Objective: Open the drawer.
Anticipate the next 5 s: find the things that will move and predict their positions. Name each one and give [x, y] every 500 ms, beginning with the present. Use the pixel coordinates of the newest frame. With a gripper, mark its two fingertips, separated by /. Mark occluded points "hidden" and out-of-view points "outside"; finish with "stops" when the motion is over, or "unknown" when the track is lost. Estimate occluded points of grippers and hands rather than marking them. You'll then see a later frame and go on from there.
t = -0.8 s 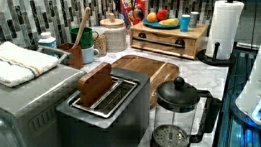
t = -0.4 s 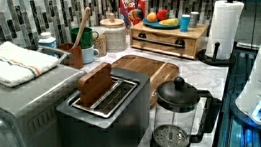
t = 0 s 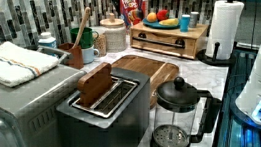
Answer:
black robot gripper: [117, 13]/[123, 4] [129, 19]/[134, 10] [140, 20]/[148, 12] [145, 21]/[154, 14] [145, 27]/[153, 20] [145, 34]/[152, 26] [144, 41]/[150, 33] [145, 46]/[151, 37] [147, 49]/[154, 40] [149, 52]/[156, 42] [148, 51]/[156, 42]

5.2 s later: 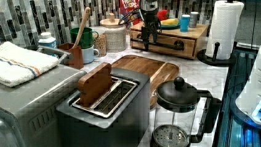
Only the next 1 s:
wooden drawer with black handle: [162, 44] [158, 47] [153, 51]
black robot gripper: [146, 51]/[155, 43] [139, 58]/[146, 48] [129, 66]/[137, 56]

